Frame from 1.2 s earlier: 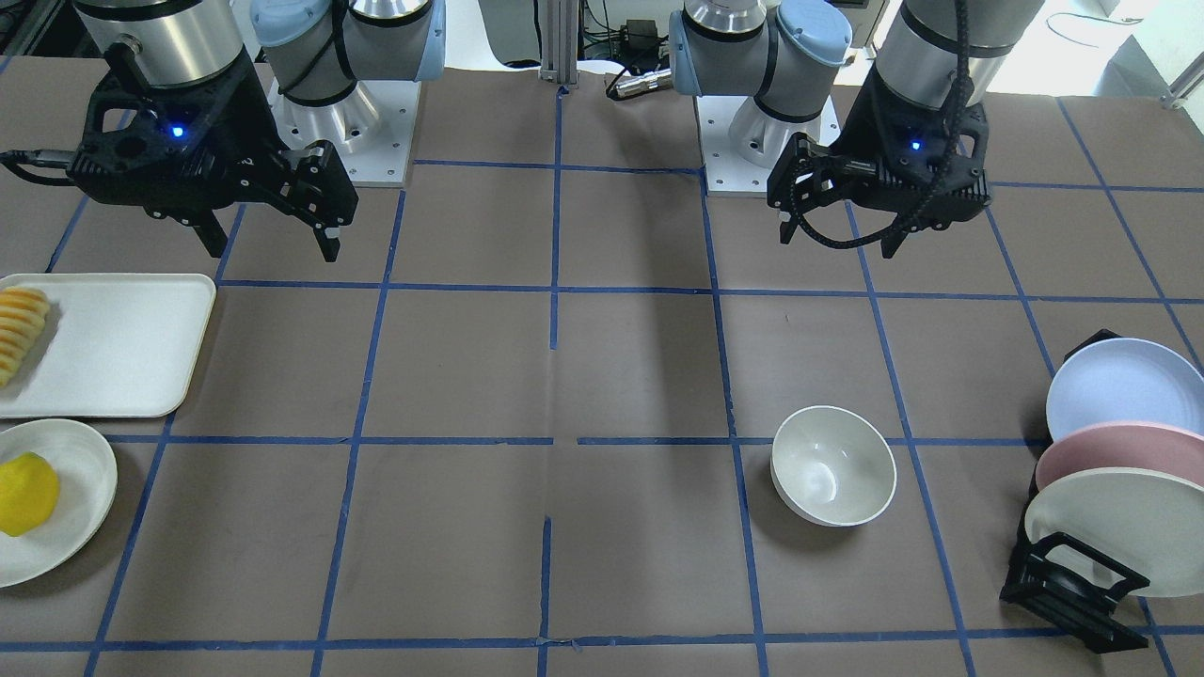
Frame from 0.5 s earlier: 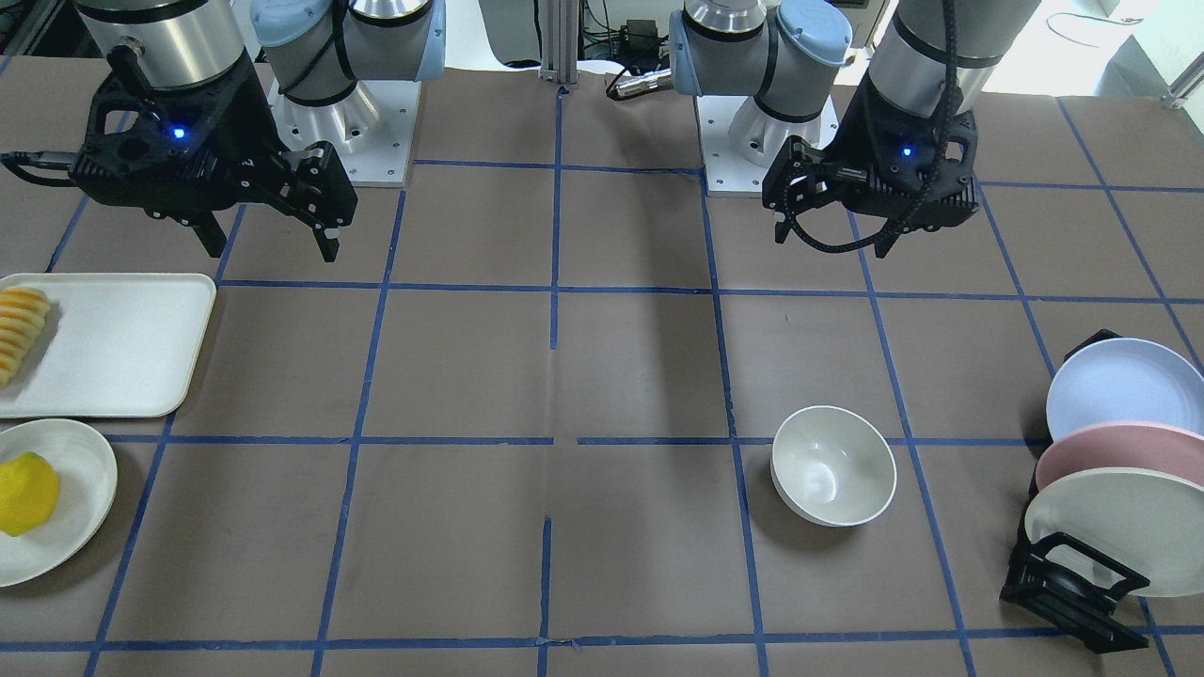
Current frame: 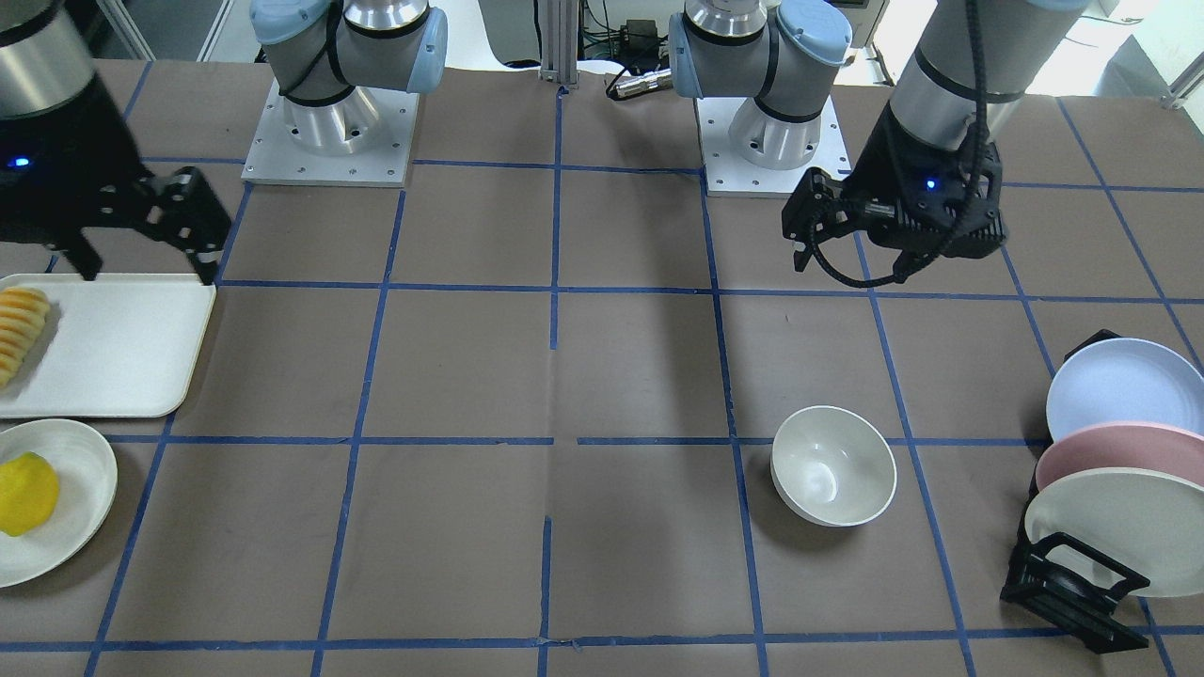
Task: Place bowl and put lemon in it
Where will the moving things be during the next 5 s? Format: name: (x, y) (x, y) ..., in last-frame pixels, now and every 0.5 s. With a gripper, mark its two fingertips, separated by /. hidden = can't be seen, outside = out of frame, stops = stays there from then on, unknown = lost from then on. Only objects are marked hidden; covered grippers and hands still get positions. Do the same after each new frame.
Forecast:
white bowl: (833, 464) (833, 464) (833, 468) (833, 478) (833, 488) (780, 488) (647, 470) (600, 452) (552, 435) stops
yellow lemon: (24, 493) (24, 493) (25, 493) (26, 495) (27, 497) (28, 498) hidden hidden (192, 338) (302, 362) (430, 388)
robot's left gripper: (896, 284)/(807, 274) (973, 384)/(894, 387) (946, 455)/(875, 460) (912, 479)/(853, 482) (874, 494)/(871, 494) (874, 503)/(874, 503) (707, 471)/(707, 471) (602, 433)/(602, 433) (600, 437)/(600, 437) (623, 426)/(581, 430) (709, 415)/(634, 422)
robot's right gripper: (181, 282)/(72, 277) outside (6, 431)/outside (57, 479)/outside (72, 482)/(17, 494) (13, 459)/outside outside (16, 294)/outside (201, 328)/(142, 329) (365, 369)/(311, 368) (466, 381)/(415, 380)

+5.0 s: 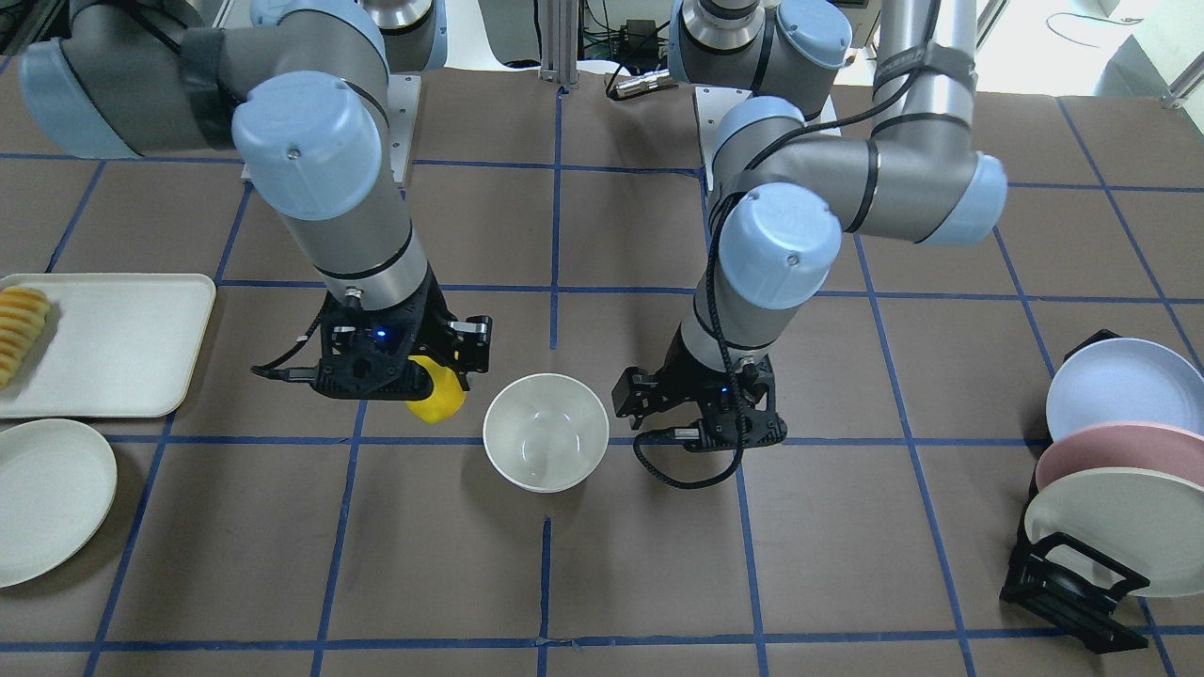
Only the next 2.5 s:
yellow lemon: (435, 389) (479, 411) (524, 432) (544, 442) stops
robot's left gripper: (712, 414)/(637, 421) (839, 368)/(753, 369) (902, 317)/(813, 316) (870, 278)/(786, 276) (876, 271)/(791, 271) (880, 270)/(794, 269)
robot's right gripper: (469, 382)/(418, 381) (547, 415)/(501, 416) (580, 432)/(537, 436) (577, 430)/(528, 434) (531, 352)/(445, 354) (377, 261)/(281, 256)

